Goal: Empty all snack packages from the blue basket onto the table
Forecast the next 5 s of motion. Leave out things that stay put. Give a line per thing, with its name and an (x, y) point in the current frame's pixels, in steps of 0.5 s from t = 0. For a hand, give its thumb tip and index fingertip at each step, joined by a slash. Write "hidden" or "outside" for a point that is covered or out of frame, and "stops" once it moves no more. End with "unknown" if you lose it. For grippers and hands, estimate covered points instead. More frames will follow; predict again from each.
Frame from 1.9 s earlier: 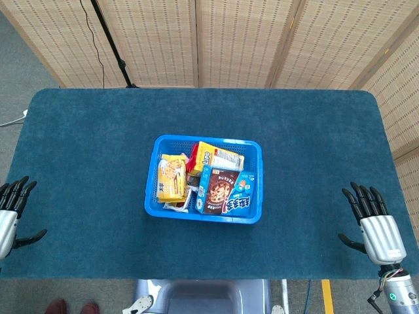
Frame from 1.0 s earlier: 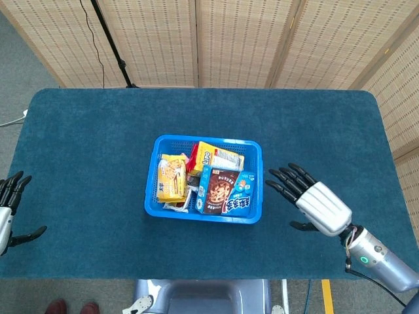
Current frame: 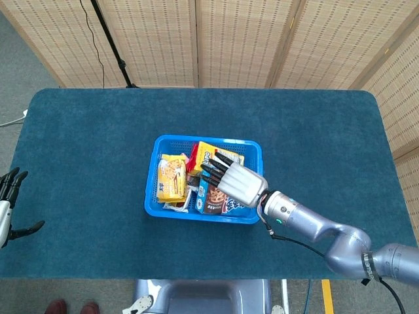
blue cookie box: (225, 191) (225, 191) (224, 191) (220, 188) (218, 176) (231, 140) (263, 117) (270, 120) (273, 112) stops
left robot hand: (44, 222)/(27, 173) (39, 221)/(19, 172) (36, 221)/(16, 171) (36, 221)/(16, 171) (41, 223)/(24, 173) (41, 224)/(25, 174) (43, 226)/(27, 176) (45, 225)/(30, 175) (48, 226)/(34, 176) (81, 218)/(84, 170) (128, 205)/(144, 159)
right robot hand: (225, 201)/(202, 177) (211, 204)/(188, 183) (217, 205)/(184, 178) (219, 203)/(183, 180) (221, 190)/(187, 181) (234, 152)/(209, 136) (264, 129)/(248, 107) (269, 128)/(250, 102) (274, 133)/(254, 101) (311, 187)/(301, 144) (330, 215)/(334, 169)

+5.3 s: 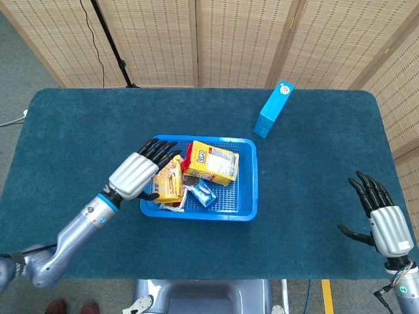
yellow Lipo bag: (211, 162) (211, 162) (211, 162) (209, 166) (211, 144) (126, 114) (122, 146) stops
left robot hand: (158, 196)/(180, 152) (194, 189)/(210, 148) (200, 186)/(219, 147) (198, 187)/(213, 154) (199, 163)/(209, 133) (119, 133)/(118, 102) (121, 161)/(124, 114) (147, 193)/(170, 150) (163, 194)/(186, 154) (172, 194)/(193, 156) (174, 187)/(185, 160)
right robot hand: (338, 226)/(349, 180) (346, 222)/(359, 174) (348, 219)/(363, 172) (350, 218)/(365, 171) (348, 220)/(363, 173) (341, 224)/(354, 176) (338, 224)/(348, 177) (340, 224)/(351, 176) (342, 222)/(354, 175) stops

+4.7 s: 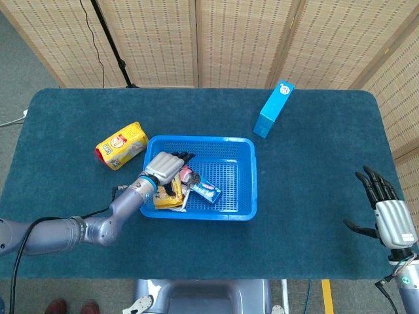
yellow cracker pack: (168, 184) (169, 177) (149, 160) (119, 168) (126, 173) (132, 171) stops
pink and blue Oreo box: (193, 180) (190, 177) (189, 176) (189, 176) (189, 176) (189, 176) (189, 176) (189, 176) (187, 180) (182, 163) (126, 162)
left robot hand: (174, 194)/(194, 156) (175, 183)/(179, 163) (155, 163)/(150, 152) (124, 169)/(126, 147) (118, 182)/(128, 137) (151, 185)/(171, 140) (181, 191)/(206, 154) (194, 191)/(216, 162) (197, 190)/(211, 174) (192, 175)/(202, 156) (136, 176)/(143, 155)
right robot hand: (344, 221)/(356, 173) (343, 222)/(355, 174) (342, 223)/(353, 175) (340, 225)/(350, 176) (338, 226)/(348, 178) (341, 224)/(351, 176) (344, 222)/(355, 174) (345, 220)/(357, 172) (345, 220)/(357, 172) (343, 222)/(354, 173) (339, 226)/(348, 177)

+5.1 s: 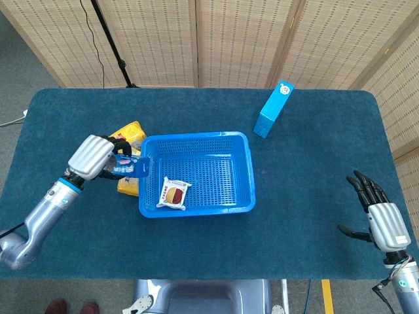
pink and blue Oreo box: (113, 164) (79, 194) (92, 193) stops
white pastry packet: (174, 194) (174, 194) (174, 194) (174, 194) (174, 194) (174, 196) (174, 194) (171, 195) (175, 197) (177, 191) (138, 178)
left robot hand: (122, 177)/(129, 156) (86, 205)/(94, 186) (106, 208)/(122, 164) (150, 196)/(177, 157) (179, 200)/(200, 174) (182, 205)/(204, 176) (181, 203)/(204, 177) (182, 200)/(194, 186) (180, 197)/(187, 188) (179, 189)/(186, 180) (134, 178)/(143, 166)

